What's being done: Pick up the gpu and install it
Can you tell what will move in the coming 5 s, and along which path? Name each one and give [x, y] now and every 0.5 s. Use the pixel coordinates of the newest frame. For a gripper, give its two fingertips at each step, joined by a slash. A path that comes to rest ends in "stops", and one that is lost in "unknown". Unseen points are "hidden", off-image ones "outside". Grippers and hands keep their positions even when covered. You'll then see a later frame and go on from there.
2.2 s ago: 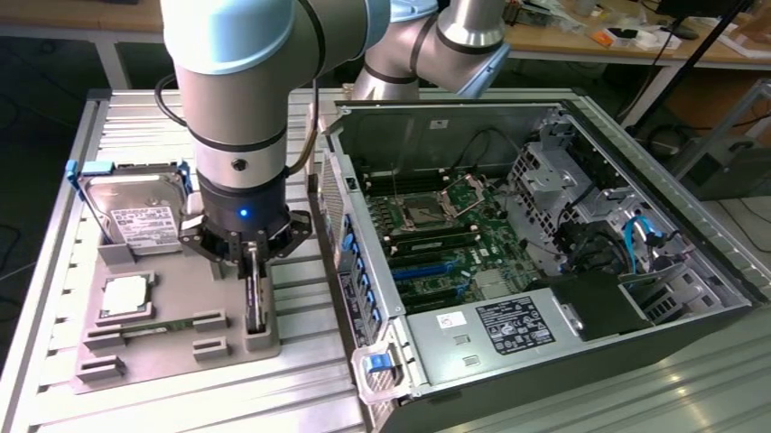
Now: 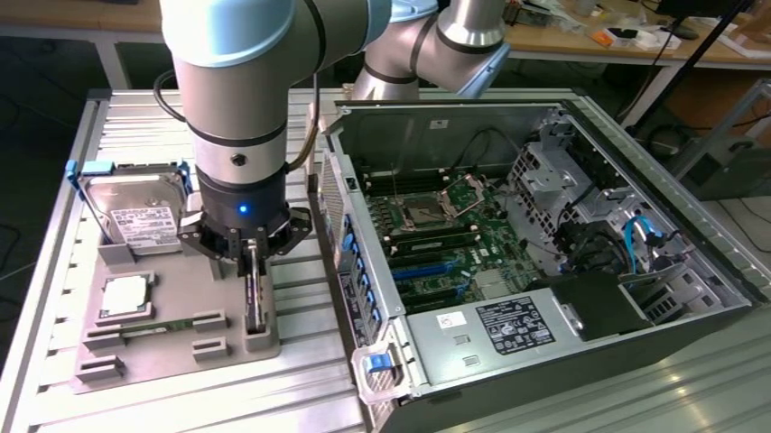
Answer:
graphics card: [254, 284] [254, 283] [252, 276] [250, 270] [249, 266] [249, 262] [249, 258] [248, 255] stops
gripper: [258, 268]/[244, 269] [259, 268]/[244, 269] [258, 261]/[242, 262] [257, 255]/[241, 255] [257, 251]/[241, 252] [256, 247]/[240, 248] [256, 244]/[240, 245] [255, 240]/[239, 241] stops

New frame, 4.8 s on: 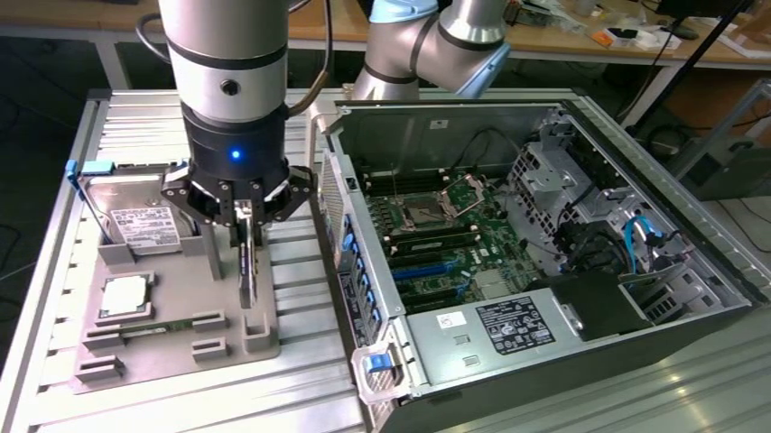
graphics card: [247, 251] [247, 249] [247, 247] [246, 245] [246, 243] [245, 240] [245, 237] stops
gripper: [255, 238]/[239, 239] [255, 236]/[238, 237] [255, 234]/[238, 235] [254, 232]/[238, 233] [254, 230]/[237, 231] [254, 227]/[237, 228] [254, 225]/[237, 226] stops

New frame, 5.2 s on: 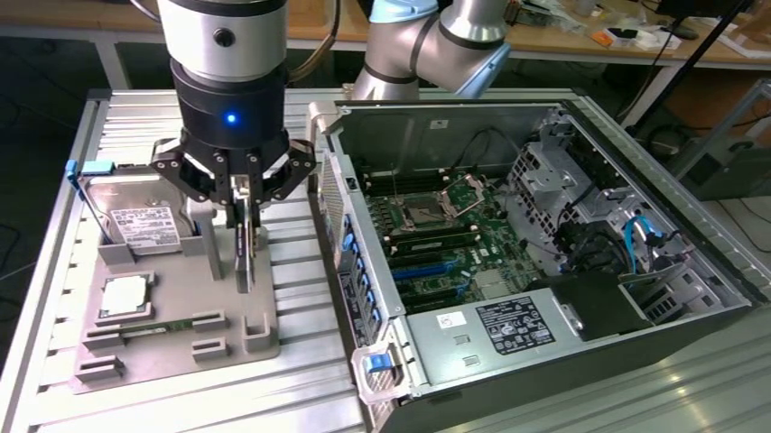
graphics card: [245, 232] [244, 230] [243, 227] [243, 225] [243, 224] [243, 221] [243, 219] [242, 217] [242, 215] stops
gripper: [253, 219]/[236, 220] [253, 218]/[235, 218] [253, 216]/[235, 216] [253, 214]/[235, 214] [252, 211]/[234, 212] [252, 209]/[234, 210] [252, 207]/[234, 208] [252, 205]/[233, 205] [251, 202]/[233, 203] stops

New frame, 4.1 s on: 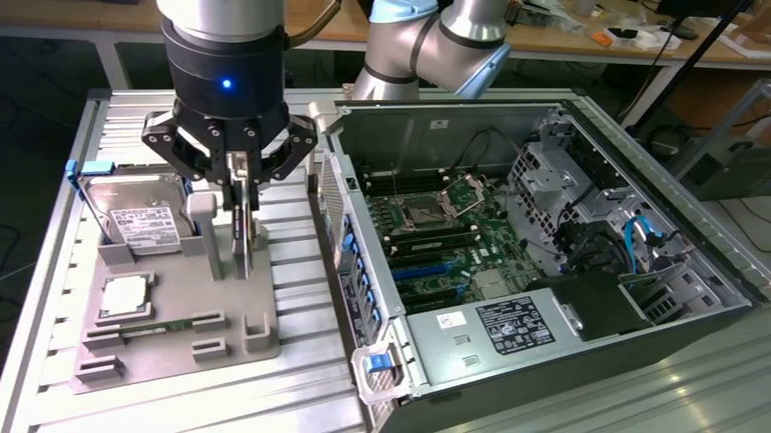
graphics card: [242, 214] [242, 211] [242, 208] [241, 205] [241, 202] [240, 198] [240, 196] [239, 194] [239, 191] stops
gripper: [251, 202]/[233, 203] [251, 199]/[232, 200] [251, 197]/[232, 198] [250, 195]/[231, 195] [250, 192]/[231, 192] [250, 189]/[231, 189] [249, 186]/[230, 186] [249, 184]/[230, 184] [249, 182]/[229, 182] stops

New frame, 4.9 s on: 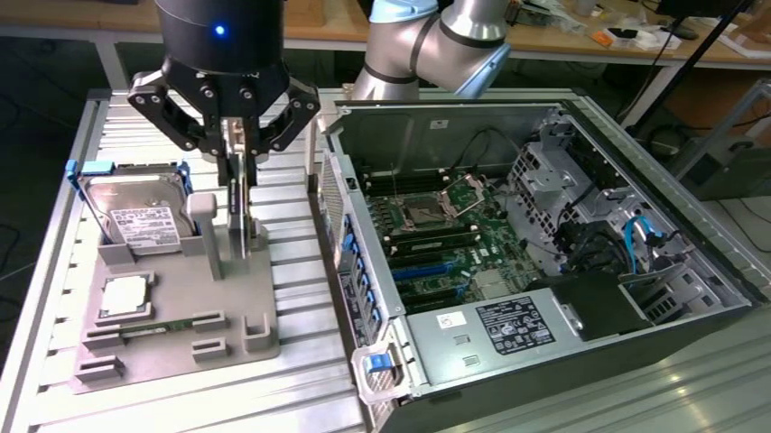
graphics card: [239, 186] [238, 183] [238, 180] [238, 177] [237, 174] [237, 171] [236, 167] stops
gripper: [249, 178]/[229, 178] [248, 175]/[228, 175] [248, 172]/[228, 172] [248, 169]/[227, 169] [247, 166]/[227, 166] [247, 163]/[226, 163] [247, 160]/[226, 160] stops

